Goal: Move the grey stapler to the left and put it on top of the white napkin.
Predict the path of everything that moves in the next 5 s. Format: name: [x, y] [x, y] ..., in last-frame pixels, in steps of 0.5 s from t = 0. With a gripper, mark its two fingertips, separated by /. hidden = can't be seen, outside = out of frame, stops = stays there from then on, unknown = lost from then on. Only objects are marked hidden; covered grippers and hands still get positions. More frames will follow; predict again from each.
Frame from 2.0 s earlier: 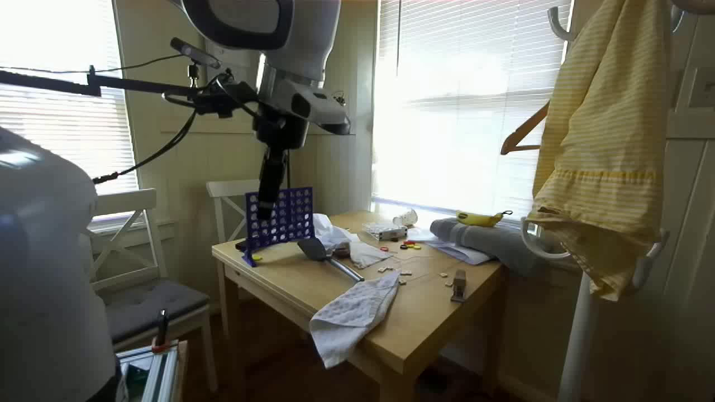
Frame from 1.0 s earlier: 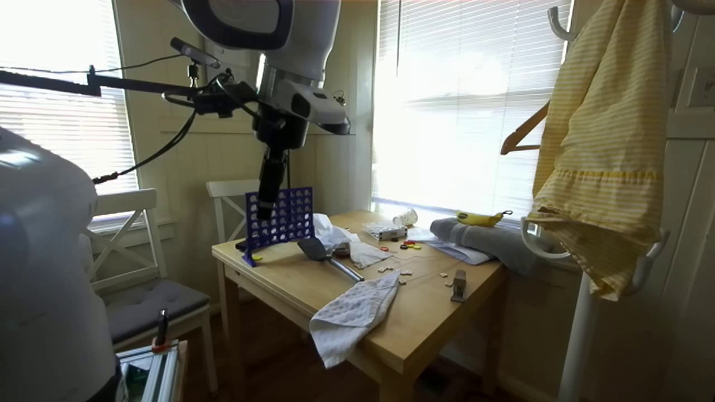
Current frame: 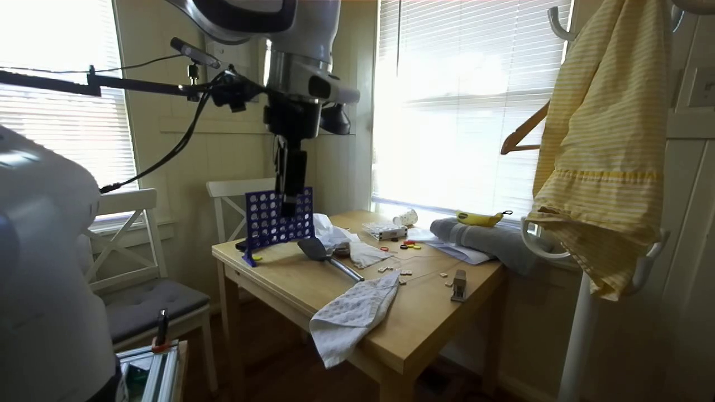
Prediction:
gripper: [287, 216]/[283, 196] [377, 186]/[345, 184] [440, 164]/[398, 171] [442, 162]/[399, 169] [451, 155]/[408, 164] [496, 151]/[445, 163] [497, 145]/[452, 156] [495, 134]/[452, 144] [486, 155]/[446, 159] [486, 204]/[451, 201] [475, 247]/[441, 238]

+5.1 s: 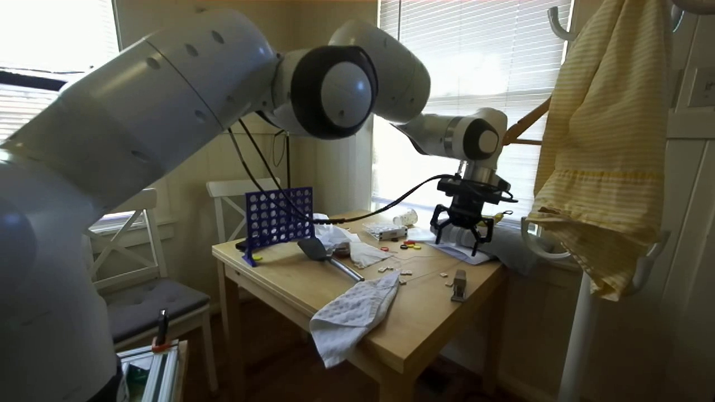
grey stapler: [459, 286] [459, 286] [459, 286] [459, 286] [459, 286] [459, 286] [459, 286] [460, 286] [460, 285] [446, 258] [436, 245]
gripper: [473, 255]/[440, 245] [472, 265]/[439, 253] [477, 266]/[445, 260] [476, 280]/[444, 274] [487, 280]/[451, 278] [486, 277]/[452, 278] [484, 282]/[451, 281] [478, 288]/[454, 285] [469, 286]/[456, 285] [456, 260]/[444, 260] [435, 239]/[423, 239]

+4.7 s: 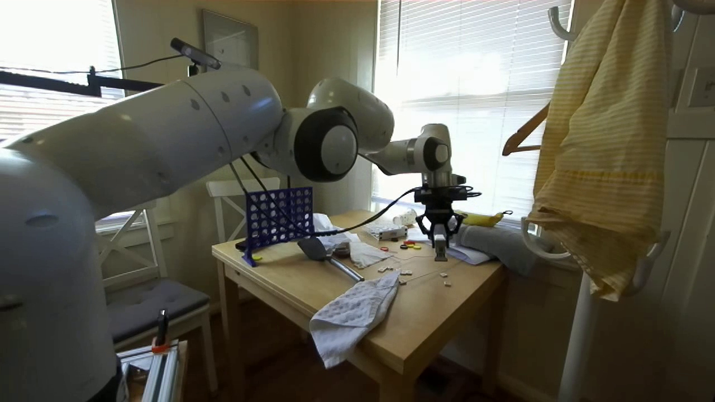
grey stapler: [440, 247] [434, 244] [427, 242] [404, 231] [385, 232] [380, 230] [383, 233] [381, 233] [378, 234] [374, 234] [366, 247]
gripper: [449, 248]/[437, 248] [436, 240]/[424, 241] [435, 242]/[423, 242] [413, 227]/[402, 229] [397, 226]/[388, 228] [392, 223]/[385, 226] [396, 227]/[388, 230] [394, 226]/[387, 230] [390, 226]/[385, 230] [388, 227]/[383, 231] [378, 242]/[370, 245]

